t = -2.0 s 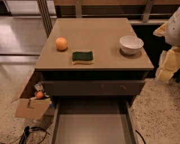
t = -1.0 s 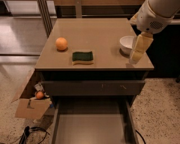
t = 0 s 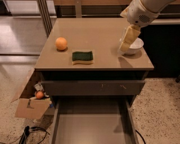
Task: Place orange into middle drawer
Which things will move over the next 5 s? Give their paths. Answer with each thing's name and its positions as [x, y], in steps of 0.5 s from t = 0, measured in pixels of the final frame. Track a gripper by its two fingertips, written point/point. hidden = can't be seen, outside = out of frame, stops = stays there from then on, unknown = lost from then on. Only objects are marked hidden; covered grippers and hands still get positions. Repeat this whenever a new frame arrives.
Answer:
robot gripper: [120, 53]/[120, 15] [96, 47]/[97, 11] [78, 42]/[82, 10] [75, 42]/[80, 12] [72, 44]/[77, 15] [67, 48]/[76, 23] [62, 50]/[73, 27] [60, 51]/[71, 29] [57, 51]/[69, 31] [57, 52]/[69, 32] [58, 50]/[66, 35]

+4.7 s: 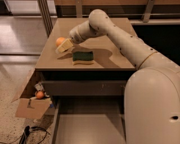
orange: [62, 44] [62, 43] [62, 43] [62, 44] [63, 41] [65, 38] [67, 35] [76, 36] [87, 40] [96, 46] [106, 51]
robot gripper: [57, 52]/[69, 32] [58, 49]/[64, 37] [58, 47]/[62, 38] [58, 48]/[62, 38] [59, 46]/[64, 36] [62, 43]/[66, 33] [64, 40]/[68, 30] [72, 42]/[77, 31] [84, 47]/[88, 34] [91, 54]/[96, 40] [100, 59]/[106, 45]

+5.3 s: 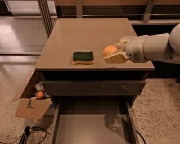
orange: [111, 53] [105, 65] [102, 81] [101, 94] [98, 99] [94, 103] [89, 108] [91, 110] [93, 110] [93, 112] [92, 116]
robot gripper: [105, 60]/[111, 47] [99, 72]/[105, 59] [96, 87]/[102, 75] [95, 100]/[101, 88] [93, 105]/[99, 94] [89, 108]/[94, 98] [84, 112]/[90, 103] [86, 115]/[91, 104] [89, 115]/[93, 104] [89, 117]/[93, 106] [88, 121]/[93, 111]

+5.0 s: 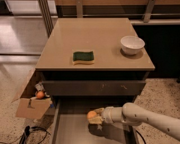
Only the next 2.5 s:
orange: [92, 116] [94, 119] [97, 122] [97, 122] [98, 121] [96, 123]
robot gripper: [88, 121]/[93, 111] [91, 124]/[95, 114] [93, 127]/[97, 118] [93, 127]/[97, 118] [93, 125]/[98, 116] [93, 131]/[104, 113]

